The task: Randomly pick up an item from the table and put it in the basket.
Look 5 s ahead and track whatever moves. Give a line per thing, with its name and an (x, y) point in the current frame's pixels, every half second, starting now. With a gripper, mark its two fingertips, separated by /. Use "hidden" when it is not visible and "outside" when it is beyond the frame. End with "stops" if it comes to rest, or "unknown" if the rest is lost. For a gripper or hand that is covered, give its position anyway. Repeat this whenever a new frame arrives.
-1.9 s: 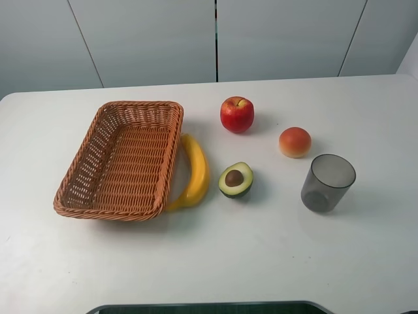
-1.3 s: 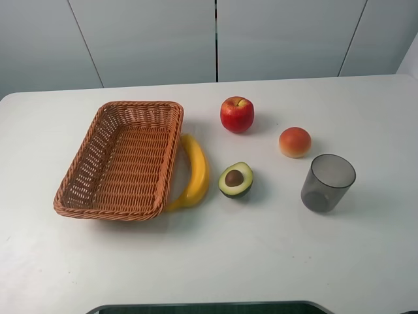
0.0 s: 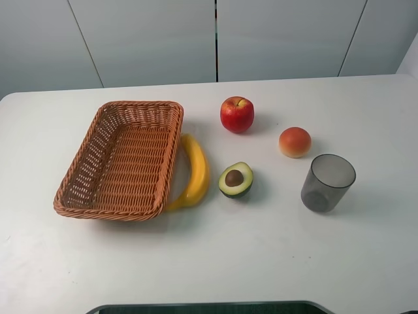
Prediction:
avocado half: (236, 180) (236, 180) (236, 180) (236, 180) (236, 180) (236, 180) (236, 180) (236, 180) (235, 182) (244, 175) (244, 175)
black robot gripper: outside outside outside outside (268, 174)/(296, 167) (231, 183)/(263, 174) (222, 187)/(260, 167) (220, 184)/(263, 169) (220, 189)/(263, 176) (227, 188)/(257, 178) (227, 188)/(258, 178)

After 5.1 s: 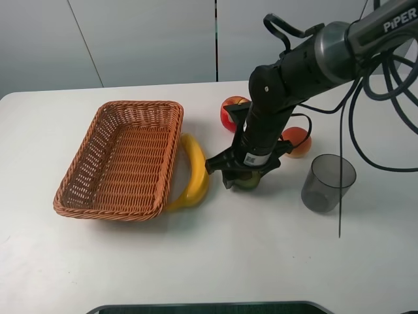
avocado half: (244, 175) (201, 153) (159, 132) (132, 145) (124, 170) hidden (118, 126) stops
black robot gripper: (227, 188)/(258, 178) (183, 168)/(216, 156) (139, 148)/(173, 134) (109, 157)/(146, 137) (94, 173)/(134, 144) (93, 181)/(136, 146) (126, 147)/(175, 117) (223, 115)/(277, 98) outside outside outside

